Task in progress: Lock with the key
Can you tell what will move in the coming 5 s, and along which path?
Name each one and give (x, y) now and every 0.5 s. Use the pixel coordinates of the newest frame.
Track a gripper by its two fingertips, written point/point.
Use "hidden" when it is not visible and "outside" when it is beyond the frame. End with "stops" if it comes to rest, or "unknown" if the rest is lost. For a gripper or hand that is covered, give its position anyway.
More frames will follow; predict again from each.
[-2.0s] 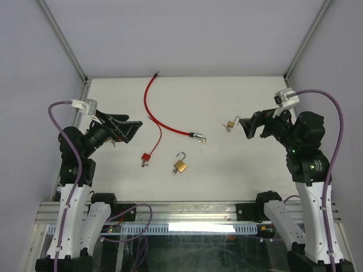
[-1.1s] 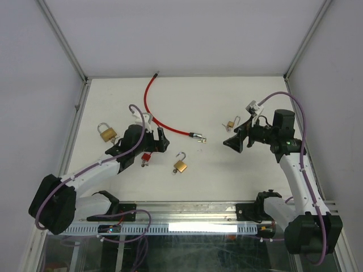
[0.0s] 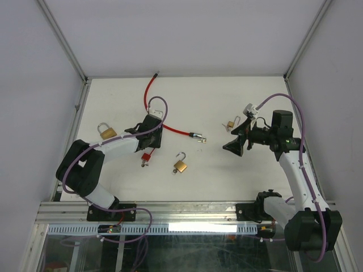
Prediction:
small red cable padlock with keys: (150, 152) (150, 152) (152, 154) (156, 145) (171, 136) (188, 133) (196, 133) stops
robot's left gripper: (154, 142)/(159, 143) (155, 144)/(160, 145) (158, 144)/(159, 144) (160, 134)/(161, 134) (171, 123)/(172, 123) (189, 121)/(190, 121) (193, 119)/(194, 119) stops
robot's right gripper: (223, 146)/(231, 132) (223, 146)/(230, 132) (223, 146)/(230, 132) (221, 144)/(226, 130) (208, 142)/(212, 127) (202, 148)/(205, 131) (198, 154)/(199, 137) (198, 154)/(199, 138) (203, 142)/(207, 126) (204, 134)/(210, 126) (199, 139)/(203, 132)

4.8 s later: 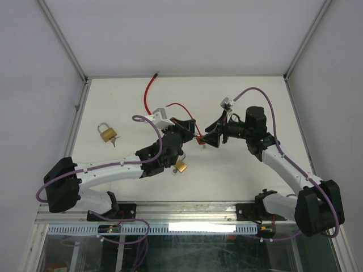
small red cable padlock with keys: (198, 133) (199, 133) (199, 132) (201, 131) (203, 133) (205, 141) (206, 147) (206, 148) (203, 151) (203, 154) (204, 155)
robot's left gripper: (193, 120)/(194, 120) (194, 121)/(195, 121) (194, 121)/(195, 121) (188, 122)/(197, 118) (165, 121)/(184, 133) (169, 134)/(184, 152) (164, 132)/(176, 145) (165, 133)/(175, 143) (171, 133)/(184, 153) (191, 140)/(196, 160) (197, 143)/(197, 146)
robot's right gripper: (200, 138)/(205, 130) (198, 140)/(201, 135) (198, 141)/(200, 138) (201, 140)/(201, 139) (207, 142)/(208, 140) (212, 150)/(212, 147) (212, 153)/(212, 150) (212, 155)/(212, 152) (209, 156)/(209, 154) (209, 160)/(209, 157) (208, 160)/(208, 158)

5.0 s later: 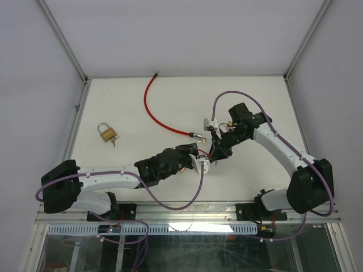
small red cable padlock with keys: (204, 155) (201, 151) (199, 153) (200, 156) (201, 158) (202, 159) (196, 153) (191, 152) (192, 161) (193, 166) (194, 164)
robot's left gripper: (197, 144)/(197, 146) (190, 147)/(190, 148) (188, 150)/(189, 151) (190, 153)/(190, 154) (192, 156)/(192, 157) (192, 157)/(193, 158) (192, 156)/(192, 158) (188, 164)/(188, 165) (190, 167)/(189, 168) (191, 166)/(191, 167) (192, 165)/(192, 166)
robot's right gripper: (208, 160)/(208, 158) (210, 161)/(209, 149) (219, 157)/(217, 139) (218, 155)/(216, 141) (217, 156)/(216, 148) (216, 157)/(215, 150) (217, 161)/(215, 151) (220, 154)/(217, 132) (209, 154)/(202, 132) (202, 163)/(195, 147) (200, 164)/(195, 153)

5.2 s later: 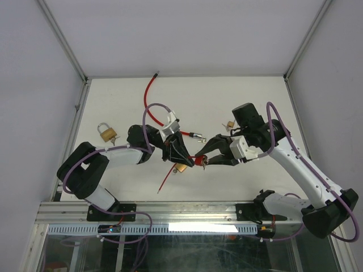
small red cable padlock with keys: (194, 163) (196, 158) (197, 154) (197, 151) (195, 147) (193, 143) (191, 141) (193, 143) stops
robot's left gripper: (194, 164)/(193, 165) (195, 154)/(190, 162) (182, 132)/(187, 157) (193, 139)/(201, 154) (203, 145)/(205, 149) (197, 146)/(197, 147) (188, 144)/(189, 145) (188, 146)/(188, 147) (188, 146)/(188, 147) (182, 144)/(183, 145) (182, 142)/(183, 143)
robot's right gripper: (200, 165)/(196, 157) (199, 164)/(197, 159) (200, 150)/(199, 146) (199, 146)/(198, 142) (199, 146)/(198, 142) (210, 151)/(209, 132) (209, 143)/(210, 131) (202, 137)/(203, 134) (199, 138)/(199, 138) (196, 139)/(196, 139) (198, 136)/(199, 137)

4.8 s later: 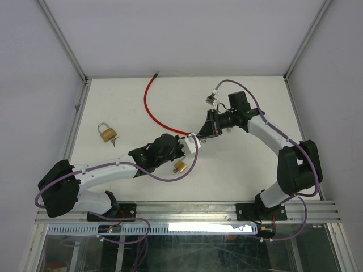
small red cable padlock with keys: (193, 143) (191, 150) (189, 156) (190, 159) stops
robot's left gripper: (182, 143)/(182, 144) (183, 145)/(183, 146) (190, 158)/(190, 159) (191, 160)/(192, 161) stops
robot's right gripper: (196, 138)/(196, 138) (206, 134)/(207, 132) (207, 153)/(203, 139) (204, 157)/(202, 151) (204, 157)/(202, 152) (203, 157)/(202, 154) (203, 156)/(203, 156) (205, 160)/(203, 153) (204, 160)/(202, 153) (204, 159)/(202, 154) (203, 158)/(203, 157)

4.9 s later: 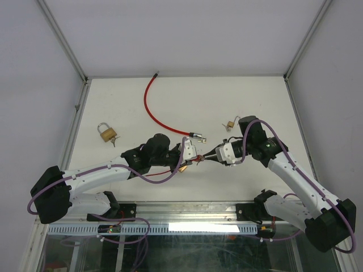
small red cable padlock with keys: (191, 160) (192, 159) (192, 158) (192, 158) (193, 160) (193, 160) (194, 159) (194, 156) (193, 151) (193, 146) (194, 145)
robot's left gripper: (192, 162)/(192, 163) (192, 162)/(192, 163) (192, 161)/(192, 162) (193, 161)/(193, 162) (194, 164)/(194, 165) (195, 164)/(195, 165) (195, 164)/(195, 165) (195, 163)/(195, 164) (193, 158)/(194, 159) (194, 150)/(195, 151) (196, 150)/(197, 151)
robot's right gripper: (203, 158)/(203, 157) (203, 159)/(203, 157) (205, 159)/(204, 154) (206, 161)/(204, 153) (206, 162)/(204, 153) (204, 161)/(203, 155) (203, 157)/(203, 156) (203, 156)/(202, 154) (204, 158)/(203, 142) (198, 153)/(197, 140) (195, 147)/(196, 139)

